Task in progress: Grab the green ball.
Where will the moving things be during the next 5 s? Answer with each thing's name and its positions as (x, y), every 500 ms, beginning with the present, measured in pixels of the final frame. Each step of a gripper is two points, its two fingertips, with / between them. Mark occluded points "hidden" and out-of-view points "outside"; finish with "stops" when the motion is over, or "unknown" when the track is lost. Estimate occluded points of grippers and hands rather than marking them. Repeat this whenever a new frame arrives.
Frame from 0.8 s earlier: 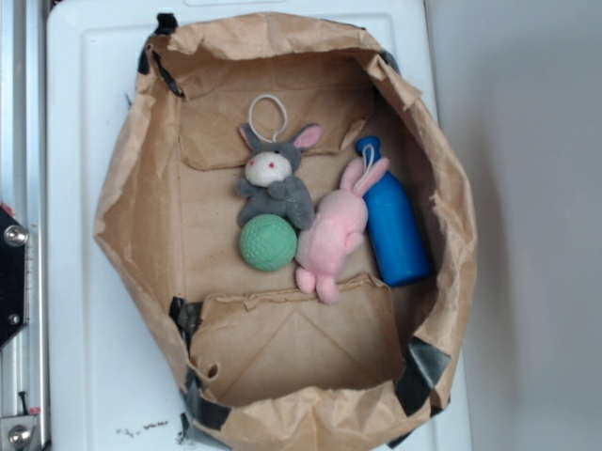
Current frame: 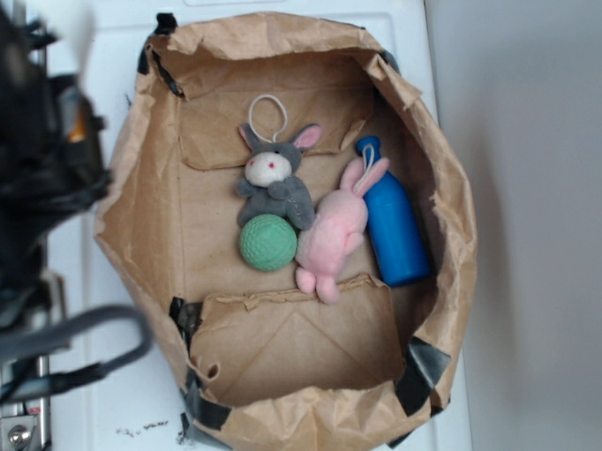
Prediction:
black robot gripper: (45, 301)/(42, 230) (93, 282)/(99, 209) (141, 263)/(155, 188) (199, 250)/(205, 181) (261, 244)/(261, 179) (263, 266)/(261, 191) (265, 287)/(261, 204) (277, 296)/(272, 207) (270, 288)/(280, 213) (262, 281)/(281, 220) (261, 274)/(277, 219)

